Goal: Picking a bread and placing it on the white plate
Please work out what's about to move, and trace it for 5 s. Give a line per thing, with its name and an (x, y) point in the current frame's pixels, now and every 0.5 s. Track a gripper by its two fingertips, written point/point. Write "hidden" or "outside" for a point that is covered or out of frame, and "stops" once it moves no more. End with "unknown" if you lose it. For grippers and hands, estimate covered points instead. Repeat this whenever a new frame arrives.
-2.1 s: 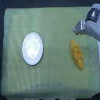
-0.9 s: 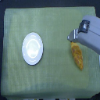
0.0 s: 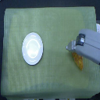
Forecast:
golden bread loaf: (77, 55) (77, 55) (77, 55) (77, 54) (77, 51) (77, 50) (77, 50) (77, 50) (77, 49) (74, 47) (59, 41)
gray robot gripper: (67, 48)/(79, 49) (70, 47)/(82, 48) (70, 46)/(82, 47) (71, 46)/(83, 47) (71, 41)/(83, 42) (72, 39)/(83, 41) (73, 39)/(81, 40) (73, 39)/(80, 40) (73, 37)/(79, 39) (70, 35)/(76, 36) (55, 29)/(61, 30)

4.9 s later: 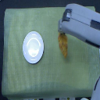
golden bread loaf: (63, 42) (43, 39) (34, 41) (33, 44) (33, 44) (33, 43) stops
gray robot gripper: (59, 30)/(65, 31) (39, 28)/(46, 28) (30, 30)/(36, 31) (29, 33)/(35, 33) (28, 34)/(36, 34) (27, 33)/(38, 34) (28, 30)/(40, 31) (29, 23)/(41, 24) (33, 21)/(46, 22) (44, 23)/(57, 24) (58, 25)/(71, 27)

